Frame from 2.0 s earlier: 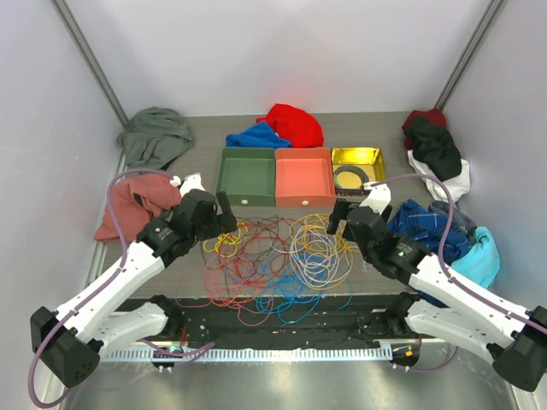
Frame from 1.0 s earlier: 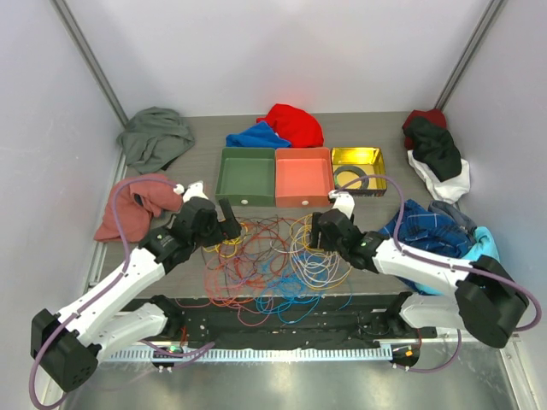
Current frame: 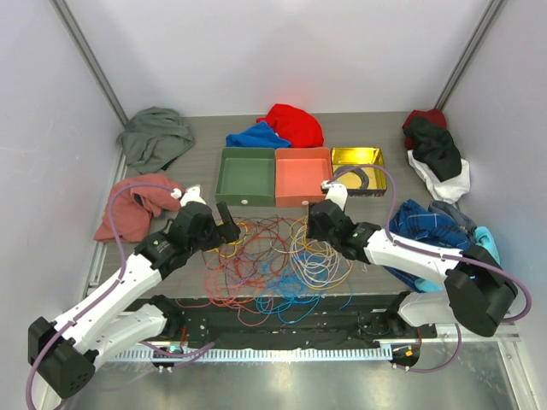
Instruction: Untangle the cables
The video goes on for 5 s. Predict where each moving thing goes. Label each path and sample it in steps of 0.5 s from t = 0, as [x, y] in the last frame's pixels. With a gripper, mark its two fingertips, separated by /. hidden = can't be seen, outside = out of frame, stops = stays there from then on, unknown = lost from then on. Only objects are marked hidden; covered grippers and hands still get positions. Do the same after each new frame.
thin orange cable: [320, 239] [320, 239] [305, 194] [310, 149] [302, 155] [297, 165] [300, 157] [304, 150] [304, 161] [303, 175] [303, 175]
robot's left gripper: [211, 238]/[238, 229] [211, 238]/[239, 230] [210, 235]/[237, 226] [214, 226]/[240, 218] [212, 222]/[237, 216] [200, 238]/[226, 229] [200, 240]/[226, 231] [200, 240]/[226, 231] [200, 240]/[227, 232] [206, 239]/[232, 230] [221, 241]/[247, 233]
robot's right gripper: [310, 226]/[325, 225] [314, 230]/[315, 230] [306, 155]/[306, 155] [327, 94]/[327, 94] [299, 142]/[300, 142] [296, 142]/[296, 142] [301, 134]/[301, 134] [306, 103]/[306, 103] [293, 154]/[298, 155] [304, 159]/[322, 161] [318, 228]/[334, 227]

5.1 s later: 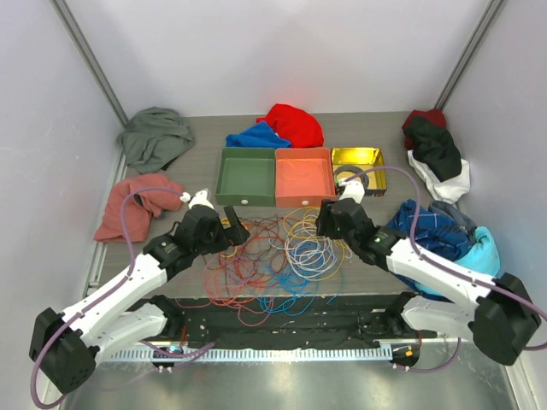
yellow-orange cable: [320, 232] [320, 232] [320, 232] [317, 218] [310, 175] [298, 150] [296, 137] [297, 144] [296, 166] [296, 173] [296, 173]
robot's left gripper: [222, 241]/[248, 233] [223, 238]/[248, 230] [224, 239]/[249, 230] [220, 234]/[244, 226] [213, 228]/[237, 221] [212, 228]/[235, 221] [206, 231]/[228, 225] [206, 235]/[229, 228] [209, 237]/[232, 230] [212, 238]/[236, 231] [222, 241]/[245, 232]
robot's right gripper: [318, 222]/[335, 222] [322, 226]/[346, 231] [329, 227]/[339, 230] [324, 188]/[324, 188] [320, 127]/[321, 127] [303, 91]/[303, 91] [312, 73]/[312, 73] [301, 128]/[301, 128] [297, 147]/[305, 147] [302, 160]/[321, 161] [328, 214]/[344, 216]

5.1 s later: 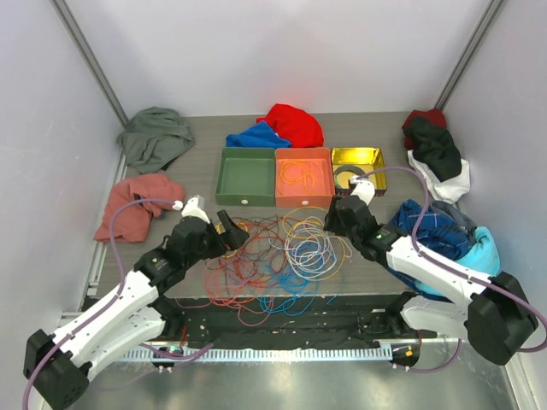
long yellow-orange cable: [313, 243] [313, 243] [313, 239] [310, 219] [301, 188] [293, 157] [287, 139] [288, 145] [293, 150] [267, 169] [224, 181]
robot's left gripper: [224, 242]/[247, 233] [227, 242]/[250, 233] [228, 243]/[250, 234] [227, 240]/[249, 231] [221, 236]/[242, 228] [256, 223]/[276, 232] [303, 236]/[326, 254] [320, 231]/[334, 239] [331, 228]/[331, 229] [280, 171]/[280, 171] [266, 123]/[266, 123]
robot's right gripper: [328, 217]/[344, 220] [323, 222]/[337, 227] [328, 226]/[328, 226] [324, 160]/[324, 160] [330, 77]/[330, 77] [312, 73]/[312, 73] [302, 89]/[302, 89] [308, 98]/[308, 98] [313, 101]/[313, 101] [339, 132]/[356, 132] [338, 168]/[354, 168]

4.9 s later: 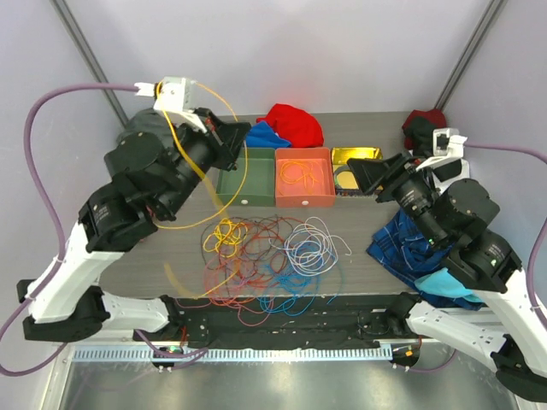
long yellow-orange cable: [204, 184] [273, 175] [275, 189] [276, 203] [272, 214] [273, 213] [275, 210] [283, 206] [299, 209] [306, 232] [310, 197]
robot's left gripper: [254, 124]/[254, 124] [271, 132]/[271, 132] [276, 150]/[276, 150] [281, 167]/[281, 167] [284, 178]/[284, 178] [283, 179]/[283, 179] [288, 178]/[288, 178] [293, 181]/[293, 181] [271, 204]/[280, 207] [271, 200]/[273, 201] [252, 223]/[268, 228]
robot's right gripper: [347, 158]/[362, 158] [330, 179]/[346, 179] [309, 180]/[324, 175] [294, 171]/[307, 165] [285, 167]/[297, 161] [302, 208]/[314, 201] [278, 214]/[291, 207] [282, 202]/[282, 202] [327, 179]/[327, 179] [327, 167]/[327, 167] [314, 132]/[314, 132]

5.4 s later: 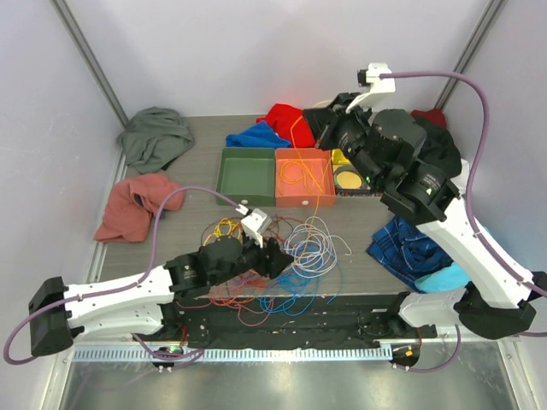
long yellow-orange cable: [314, 171] [318, 162] [316, 162] [316, 162] [313, 139] [306, 142] [313, 139] [316, 147] [330, 132] [329, 142] [317, 153]
robot's left gripper: [280, 245]/[293, 255] [292, 230]/[309, 243] [306, 225]/[311, 229] [310, 226]/[311, 226] [271, 138]/[272, 138] [291, 124]/[292, 124] [304, 116]/[304, 116] [314, 134]/[314, 134] [324, 107]/[324, 107] [319, 126]/[319, 125] [289, 173]/[290, 173]
robot's right gripper: [307, 111]/[307, 111] [313, 91]/[313, 91] [312, 95]/[312, 95] [316, 97]/[316, 97] [345, 134]/[345, 134] [316, 143]/[316, 143] [325, 135]/[325, 135] [329, 144]/[329, 144] stops

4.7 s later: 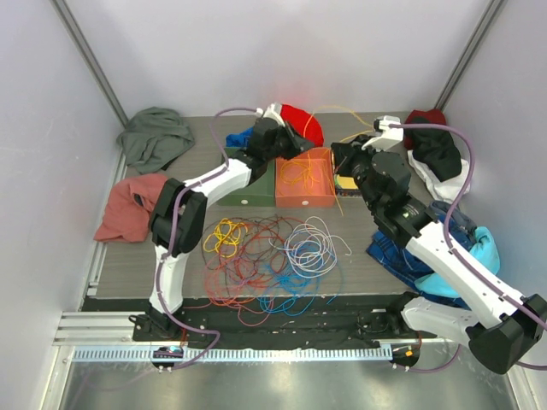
long yellow-orange cable: [326, 149] [314, 154] [303, 158] [301, 162] [299, 166] [301, 168] [302, 172] stops
robot's left gripper: [312, 144]/[312, 144] [285, 173]/[286, 173] [280, 163]/[280, 163] [280, 164]/[280, 164] [279, 165]/[280, 165] [284, 171]/[284, 171] [292, 173]/[303, 174] [252, 165]/[280, 164] [218, 225]/[245, 221] [208, 254]/[232, 248] [186, 247]/[204, 236]
robot's right gripper: [337, 144]/[337, 144] [326, 144]/[326, 144] [313, 133]/[313, 133] [311, 148]/[311, 148] [310, 150]/[329, 154] [323, 157]/[339, 161] [326, 161]/[342, 165] [330, 166]/[346, 170] [334, 205]/[349, 208] [328, 223]/[342, 224] [325, 228]/[340, 228]

